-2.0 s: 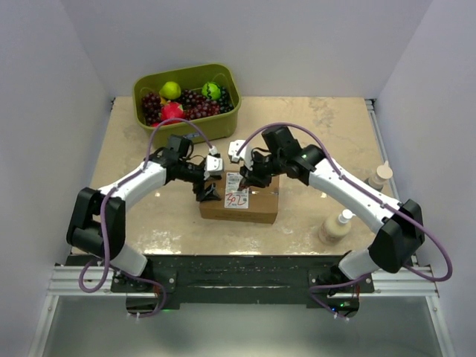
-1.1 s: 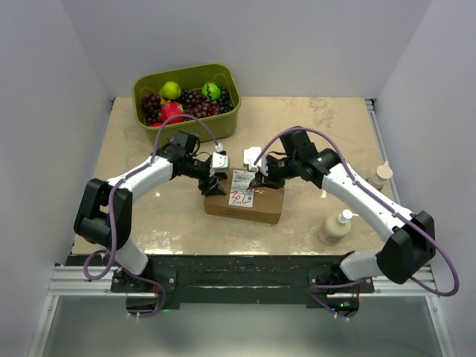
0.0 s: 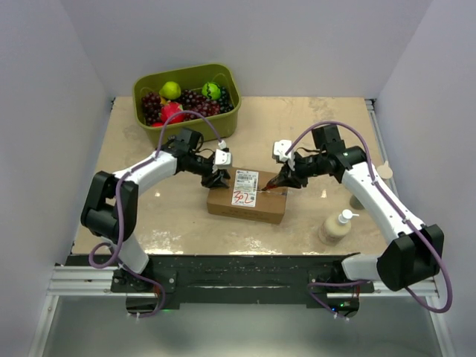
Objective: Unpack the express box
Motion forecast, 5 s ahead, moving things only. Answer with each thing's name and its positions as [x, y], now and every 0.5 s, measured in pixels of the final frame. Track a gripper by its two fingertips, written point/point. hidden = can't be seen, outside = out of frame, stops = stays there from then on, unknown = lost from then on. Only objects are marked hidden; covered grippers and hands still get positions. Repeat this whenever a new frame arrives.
red and black utility knife: [278, 181] [282, 183] [286, 184] [292, 185] [300, 192] [298, 168] [286, 163] [274, 161] [266, 159] [262, 139] [264, 139]
robot's left gripper: [228, 181]/[227, 189] [228, 181]/[228, 186] [229, 181]/[228, 185] [229, 181]/[229, 185] [229, 181]/[229, 184] [226, 172]/[226, 187] [242, 152]/[244, 175] [258, 158]/[259, 167] [261, 164]/[261, 166] [246, 149]/[246, 151] [253, 153]/[253, 154]
robot's right gripper: [278, 184]/[279, 178] [286, 184]/[286, 179] [292, 186]/[292, 181] [300, 188]/[300, 182] [315, 197]/[315, 192] [312, 174]/[314, 169] [286, 166]/[287, 161] [283, 167]/[283, 161] [279, 166]/[282, 159] [276, 140]/[284, 128] [265, 141]/[269, 130]

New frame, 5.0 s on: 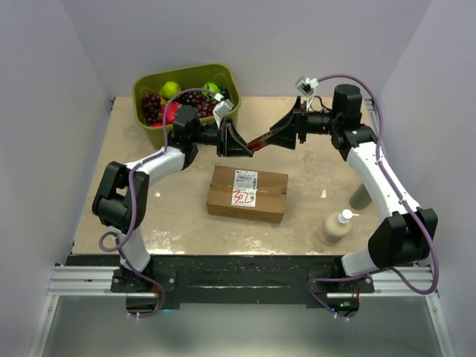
red and black utility knife: [264, 139] [265, 139] [268, 146] [273, 158] [278, 171] [277, 171] [271, 176] [271, 177] [271, 177] [274, 176] [277, 178]
robot's left gripper: [253, 152]/[253, 154] [254, 152]/[253, 153] [254, 152]/[253, 153] [232, 137]/[239, 153] [239, 161]/[244, 179] [232, 168]/[238, 186] stops
robot's right gripper: [266, 140]/[270, 130] [263, 145]/[266, 137] [263, 140]/[264, 138] [280, 141]/[281, 137] [283, 169]/[284, 164] [277, 171]/[278, 167] [272, 176]/[272, 172] [270, 177]/[271, 173] [272, 178]/[273, 174] [275, 178]/[276, 173] [280, 180]/[280, 175]

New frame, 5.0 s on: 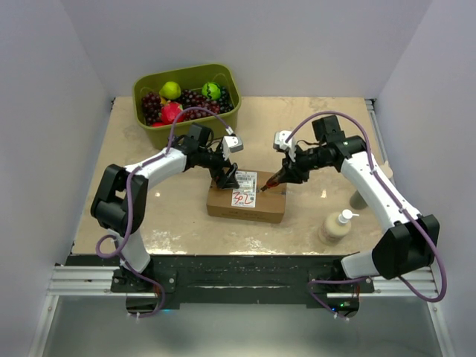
cardboard box with white shipping label: [247, 196] [248, 196] [248, 195] [251, 194] [251, 193] [252, 193] [250, 190] [249, 191] [240, 189] [227, 185] [227, 185]
red and black utility knife: [277, 178] [281, 178] [285, 178] [288, 178] [300, 177] [326, 165] [318, 125] [315, 124] [306, 125] [295, 129] [295, 140]
robot's left gripper: [232, 168]/[239, 186] [233, 168]/[239, 186] [233, 168]/[240, 185] [234, 168]/[240, 184] [235, 168]/[240, 184] [235, 168]/[240, 182] [246, 144]/[249, 168] [256, 158]/[262, 179] [207, 152]/[213, 169] [220, 142]/[223, 167] [241, 179]/[237, 204]
robot's right gripper: [279, 180]/[280, 175] [286, 179]/[287, 174] [289, 179]/[290, 174] [294, 179]/[295, 174] [305, 178]/[306, 173] [326, 168]/[328, 164] [318, 126]/[322, 124] [315, 118]/[319, 118] [309, 123]/[313, 123] [297, 131]/[300, 131] [296, 142]/[300, 142]

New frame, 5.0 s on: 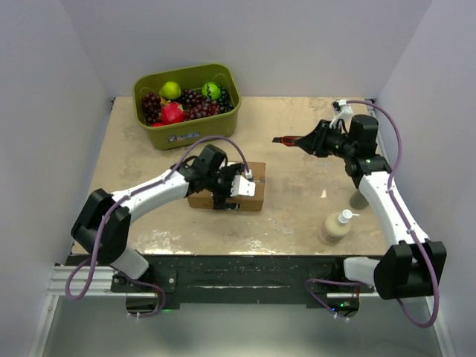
cardboard box with white shipping label: [227, 185] [209, 176] [202, 174] stops
red and black utility knife: [295, 141] [289, 143] [276, 141] [264, 139] [259, 141] [258, 144] [257, 146] [257, 150] [258, 154] [260, 162] [268, 156]
robot's left gripper: [239, 180]/[235, 206] [212, 167]/[220, 190] [205, 164]/[215, 187] [219, 149]/[229, 169] [216, 159]/[225, 180] [216, 159]/[224, 179] [216, 159]/[224, 179] [216, 159]/[224, 179] [216, 158]/[224, 179] [216, 158]/[224, 178] [215, 148]/[224, 169]
robot's right gripper: [297, 142]/[300, 142] [293, 144]/[296, 145] [275, 140]/[279, 141] [264, 139]/[266, 140] [260, 142]/[263, 144] [260, 147]/[262, 148] [259, 146]/[261, 147] [259, 149]/[261, 150] [261, 155]/[263, 156] [264, 164]/[266, 164] [272, 149]/[274, 150]

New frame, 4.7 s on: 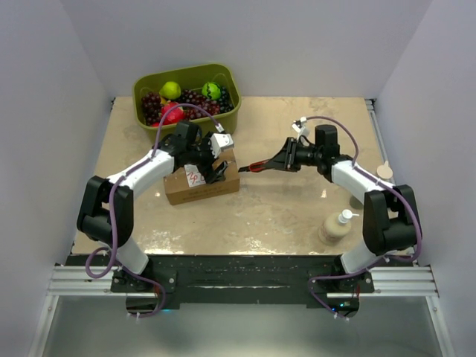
cardboard box with white shipping label: [202, 176] [201, 175] [202, 174] [209, 175] [217, 177] [218, 178] [221, 183] [214, 189] [205, 191] [211, 185] [218, 177]
red and black utility knife: [261, 165] [273, 150] [274, 142] [255, 145] [262, 144] [280, 153] [266, 161] [238, 157] [230, 148] [258, 143] [280, 140]
robot's left gripper: [216, 157]/[225, 177] [196, 128]/[210, 151] [135, 161]/[149, 169] [182, 184]/[189, 199] [191, 156]/[201, 175] [169, 158]/[183, 170] [181, 174]/[191, 190] [194, 195]/[199, 213] [188, 188]/[187, 214] [213, 193]/[201, 215] [241, 186]/[239, 212]
robot's right gripper: [265, 166]/[267, 167] [276, 133]/[279, 133] [273, 142]/[276, 141] [250, 149]/[254, 147] [267, 136]/[271, 133] [282, 163]/[286, 160] [266, 163]/[269, 159] [235, 159]/[238, 156] [230, 150]/[233, 146] [274, 134]/[278, 131] [296, 134]/[301, 131]

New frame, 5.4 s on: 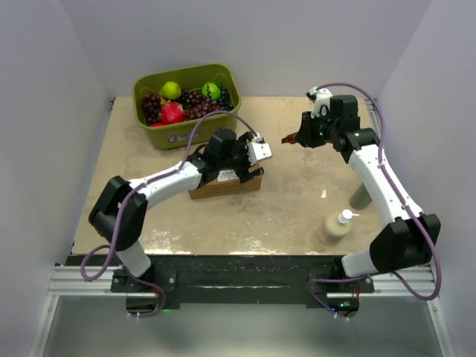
red and black utility knife: [297, 138] [289, 140] [284, 141] [282, 146] [281, 149] [282, 149] [282, 149] [281, 150] [282, 151] [282, 153] [283, 155]
robot's left gripper: [253, 149]/[260, 172] [228, 136]/[237, 158] [227, 157]/[231, 178] [227, 158]/[231, 178] [227, 158]/[231, 178] [227, 158]/[231, 178] [227, 158]/[231, 178] [227, 158]/[231, 178] [228, 157]/[232, 174] [228, 155]/[233, 170] [228, 151]/[233, 166]
robot's right gripper: [297, 138]/[301, 137] [286, 139]/[289, 141] [286, 141]/[288, 143] [285, 146]/[287, 148] [284, 148]/[286, 150] [286, 147]/[288, 149] [285, 148]/[286, 150] [284, 150]/[286, 152] [284, 152]/[286, 154] [285, 154]/[286, 156] [286, 156]/[287, 158]

